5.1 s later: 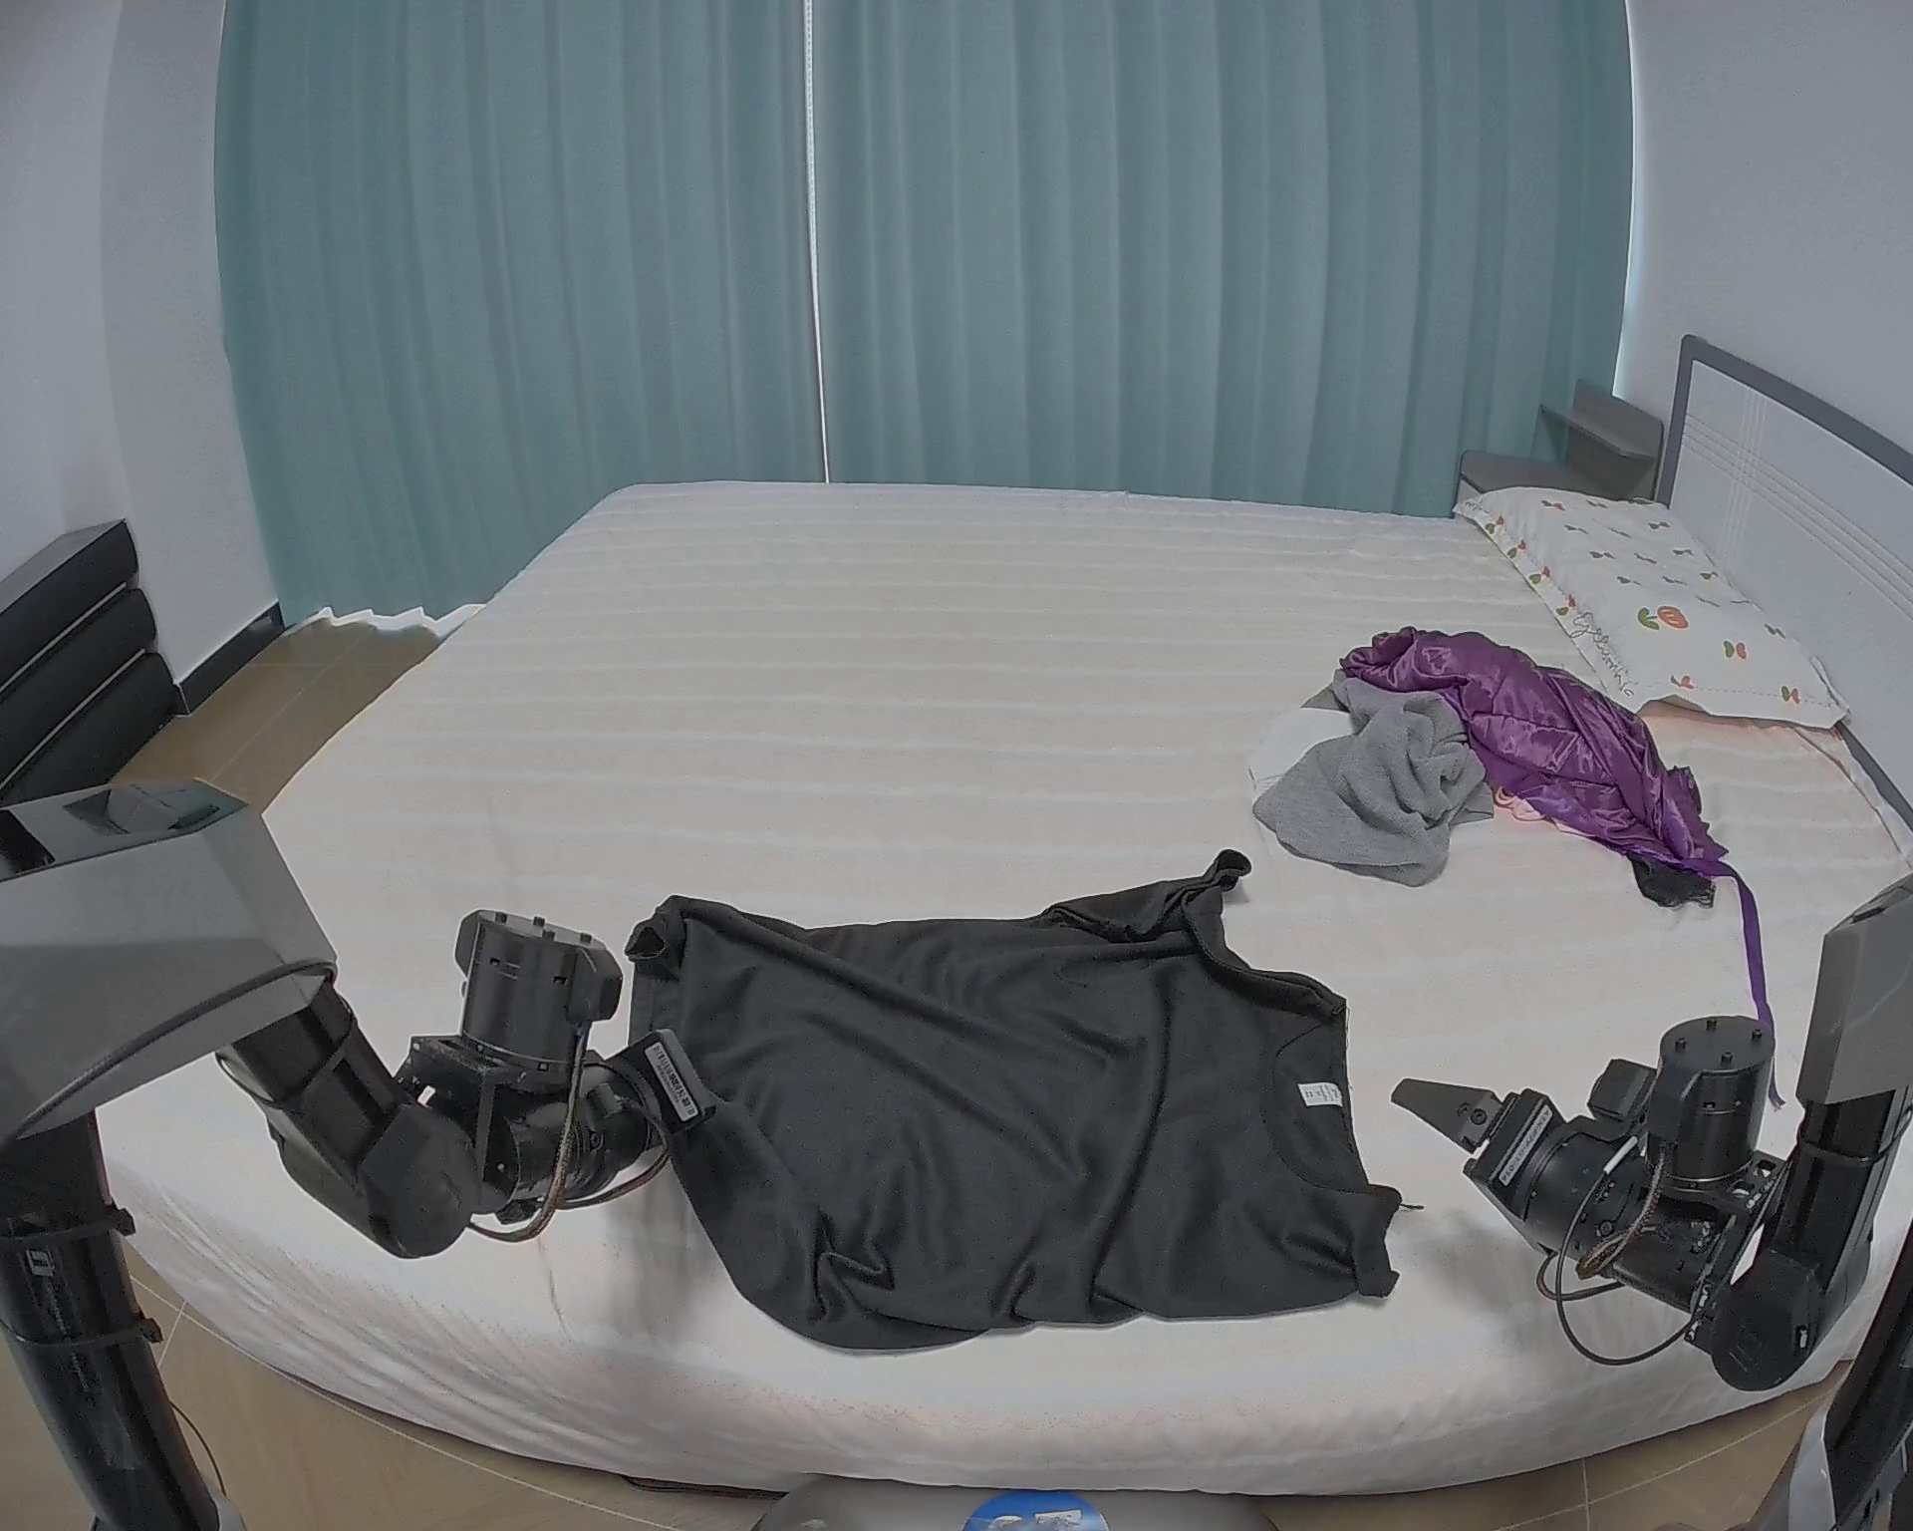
black sleeveless shirt: (998, 1109) (1006, 1106) (1006, 1106) (1004, 1106) (1004, 1106) (1004, 1106) (1004, 1106) (1004, 1106) (1009, 1104) (1021, 1094) (1031, 1088)
robot's left gripper: (677, 1097)/(684, 1092) (713, 1067)/(721, 1062) (670, 1090)/(777, 1015) (635, 1087)/(748, 1003) (613, 1117)/(722, 1023) (594, 1170)/(710, 1090) (626, 1206)/(745, 1135) (666, 1177)/(771, 1107) (745, 1149)/(751, 1145) (796, 1051)/(803, 1047) (839, 1033)/(869, 1005)

